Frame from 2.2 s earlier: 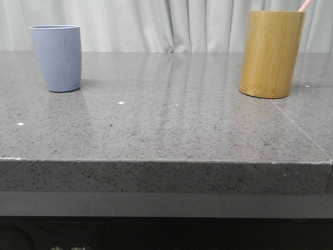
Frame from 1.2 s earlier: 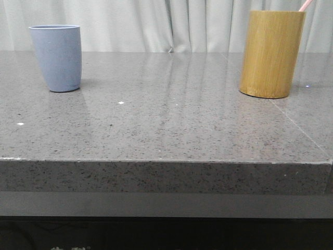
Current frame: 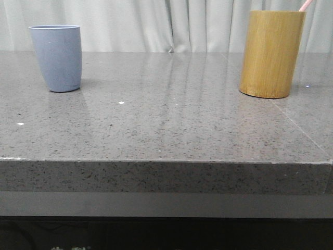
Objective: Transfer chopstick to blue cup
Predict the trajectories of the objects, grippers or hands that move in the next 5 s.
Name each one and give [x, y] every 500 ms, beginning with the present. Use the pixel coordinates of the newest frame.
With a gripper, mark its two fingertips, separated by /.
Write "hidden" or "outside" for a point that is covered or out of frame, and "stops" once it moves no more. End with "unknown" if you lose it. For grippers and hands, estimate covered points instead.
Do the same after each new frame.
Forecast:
blue cup: [58, 58] [58, 58] [58, 58] [58, 58] [58, 58] [58, 58] [83, 48] [130, 53] [171, 58] stops
black gripper: outside outside outside [32, 10]/[52, 0] [32, 22]/[48, 15] [33, 43]/[41, 40] [57, 32]/[64, 31] [105, 38]/[112, 36] [147, 44]/[156, 42] outside outside

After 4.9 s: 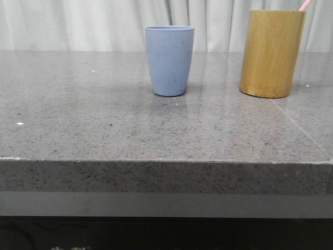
pink chopstick: [291, 26] [291, 26] [291, 26] [290, 18] [287, 4] hidden hidden [174, 11] [180, 17] [186, 23] [188, 26]

